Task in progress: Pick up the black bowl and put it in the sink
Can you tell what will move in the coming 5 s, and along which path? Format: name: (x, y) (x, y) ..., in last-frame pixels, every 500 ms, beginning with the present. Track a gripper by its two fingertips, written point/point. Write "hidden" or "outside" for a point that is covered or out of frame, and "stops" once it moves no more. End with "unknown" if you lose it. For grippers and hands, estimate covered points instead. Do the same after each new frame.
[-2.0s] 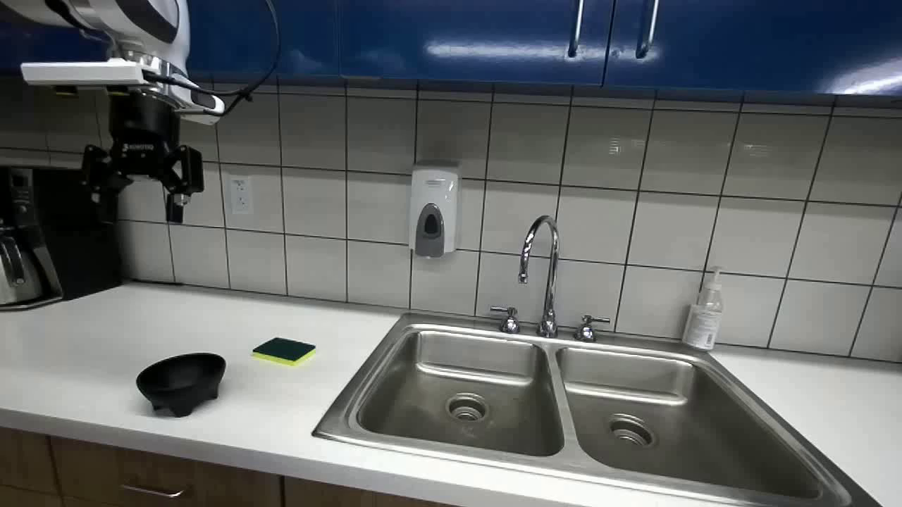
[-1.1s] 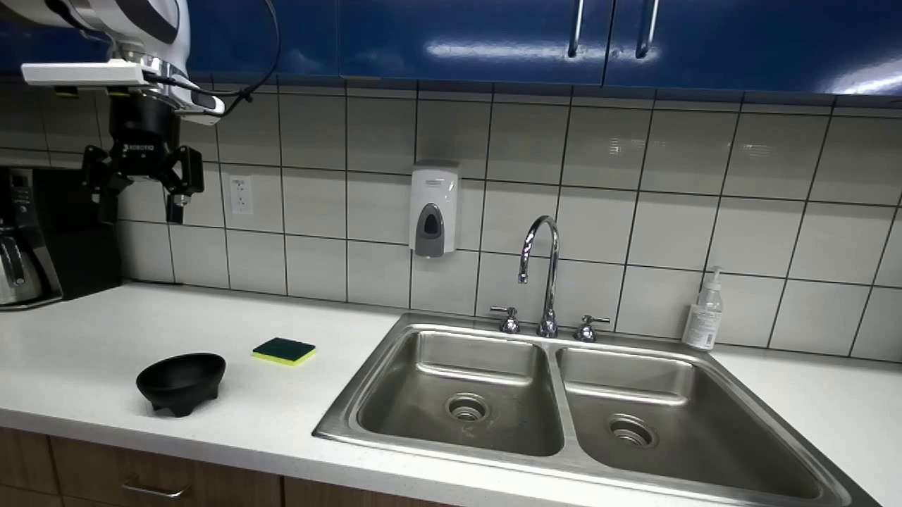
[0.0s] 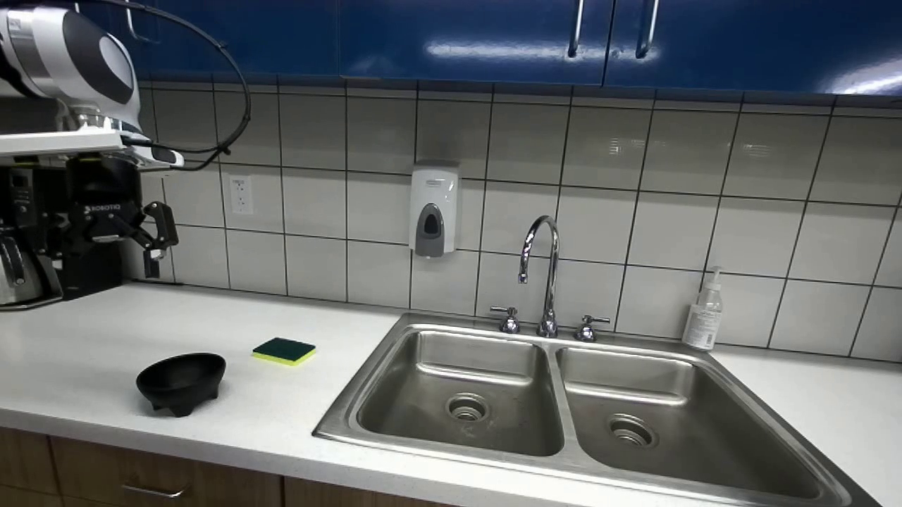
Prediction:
black bowl: (180, 383) (180, 383) (180, 383) (180, 383) (180, 383) (180, 383) (183, 379) (192, 364) (201, 348) (230, 340) (274, 337)
gripper: (153, 278)/(78, 287) (156, 311)/(82, 321) (158, 337)/(86, 348) (164, 365)/(92, 377) (168, 377)/(98, 389) (160, 387)/(115, 394) (145, 388)/(138, 389) (148, 381)/(142, 382) (161, 352)/(155, 353) (192, 336)/(186, 338) (243, 331)/(237, 331)

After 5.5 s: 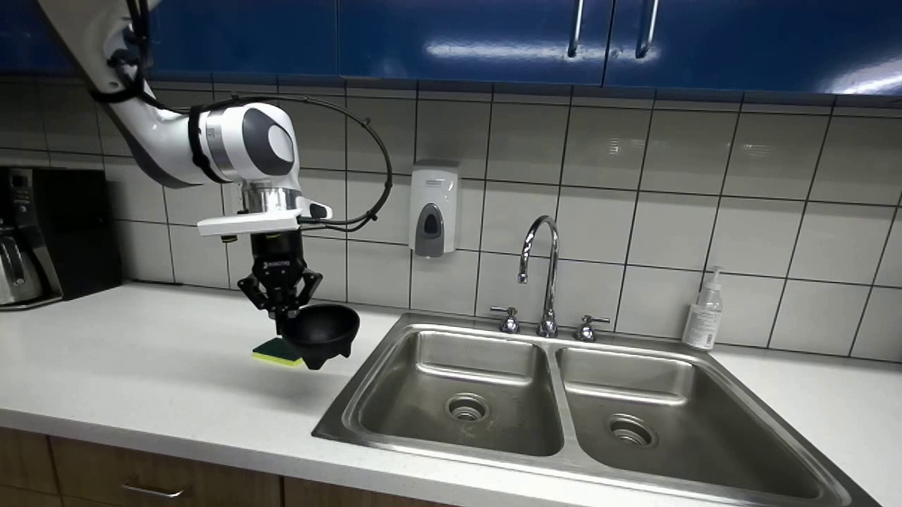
black bowl: (320, 334) (351, 343) (382, 352) (397, 353) (414, 358) (427, 377) (436, 402) (438, 420) (438, 436) stops
gripper: (289, 334)/(284, 334) (324, 337)/(319, 337) (353, 349)/(348, 349) (369, 348)/(365, 348) (391, 353)/(387, 352) (403, 371)/(399, 370) (413, 395)/(409, 393) (415, 411)/(412, 410) (416, 430)/(413, 428) (418, 434)/(415, 433) (427, 438)/(409, 426)

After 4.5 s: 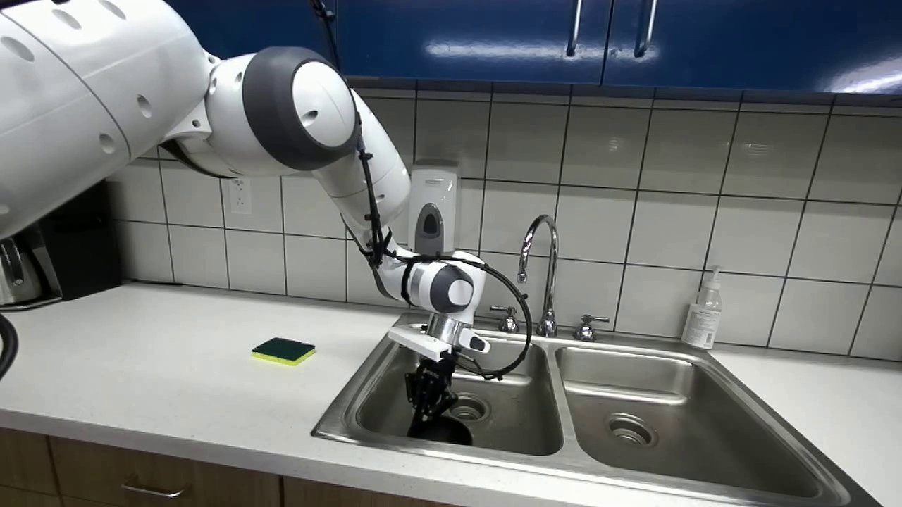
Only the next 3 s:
gripper: (418, 434)/(416, 432) (428, 437)/(409, 425) (440, 414)/(409, 396) (439, 375)/(406, 362) (393, 347)/(354, 340) (330, 332)/(283, 329) (278, 320)/(223, 319)

